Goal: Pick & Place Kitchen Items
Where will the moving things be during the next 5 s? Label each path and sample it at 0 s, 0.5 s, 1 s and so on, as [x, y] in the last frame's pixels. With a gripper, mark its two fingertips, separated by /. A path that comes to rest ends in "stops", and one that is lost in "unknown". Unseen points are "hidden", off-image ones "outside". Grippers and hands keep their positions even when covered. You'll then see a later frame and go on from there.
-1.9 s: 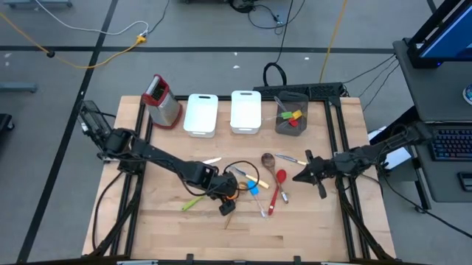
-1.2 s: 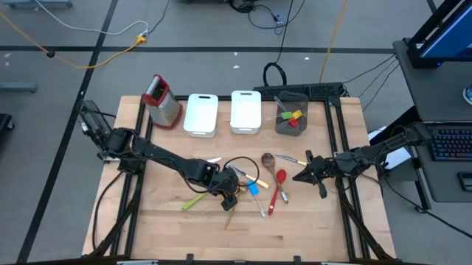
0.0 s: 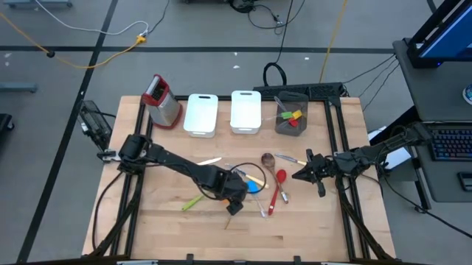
robot's left gripper: [223, 191]/[234, 205] [224, 193]/[233, 209] [225, 192]/[234, 207] [227, 195]/[233, 205] [227, 189]/[233, 200] [222, 194]/[228, 207] [223, 193]/[228, 205] [222, 193]/[227, 205] [225, 196]/[226, 198] stops

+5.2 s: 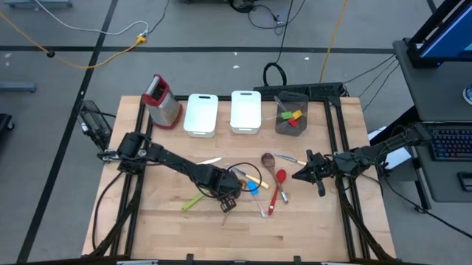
robot's left gripper: [226, 195]/[226, 195] [222, 190]/[223, 193] [222, 186]/[224, 189] [226, 194]/[228, 197] [225, 192]/[231, 203] [224, 193]/[231, 204] [221, 193]/[227, 203] [223, 193]/[226, 200] [223, 193]/[225, 197] [224, 193]/[226, 196] [228, 190]/[228, 190]

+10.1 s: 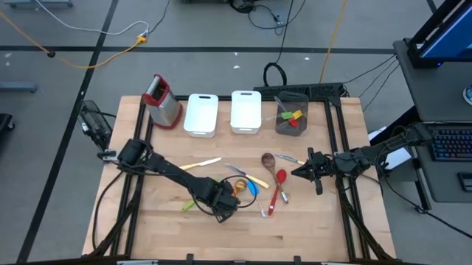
orange spatula with clear handle: [227, 200] [227, 200] [227, 200] [227, 198] [227, 194] [227, 194] [227, 194] [227, 194] [227, 193] [224, 188] [221, 182]
robot's left gripper: [216, 199]/[220, 205] [218, 202]/[218, 202] [222, 201]/[222, 201] [219, 198]/[219, 198] [226, 185]/[226, 185] [236, 191]/[237, 192] [233, 188]/[238, 196] [229, 185]/[233, 193] [226, 187]/[230, 195] [223, 175]/[227, 182] [223, 167]/[227, 175]

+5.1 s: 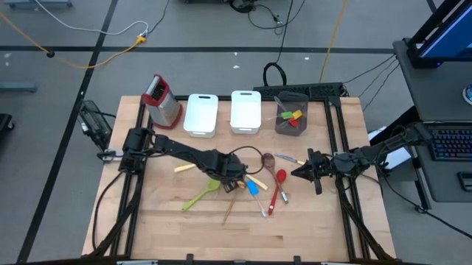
gold metal spoon: [233, 202] [233, 202] [233, 202] [233, 202] [233, 202] [233, 202] [233, 202] [232, 197] [227, 195] [236, 154] [244, 124]
robot's left gripper: [223, 168]/[228, 175] [226, 170]/[230, 176] [244, 190]/[247, 198] [251, 191]/[250, 201] [249, 181]/[252, 190] [236, 189]/[242, 195] [234, 193]/[241, 200] [236, 197]/[236, 197] [232, 191]/[232, 191] [237, 150]/[237, 150] [251, 115]/[251, 115]

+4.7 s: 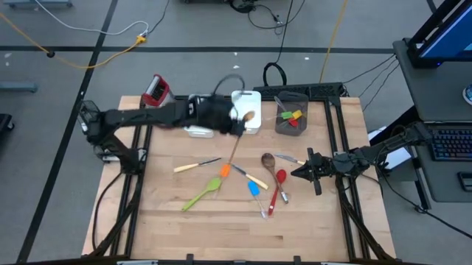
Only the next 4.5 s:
gold metal spoon: [240, 134] [246, 117] [243, 110] [241, 110] [241, 113] [245, 115] [248, 114] [253, 113] stops
robot's left gripper: [245, 128]/[245, 128] [250, 112]/[250, 112] [246, 104]/[246, 104] [242, 105]/[242, 105] [241, 109]/[241, 109] [245, 111]/[245, 111] [244, 110]/[248, 107] [255, 121]/[259, 120] [232, 165]/[235, 168] [209, 178]/[214, 183]

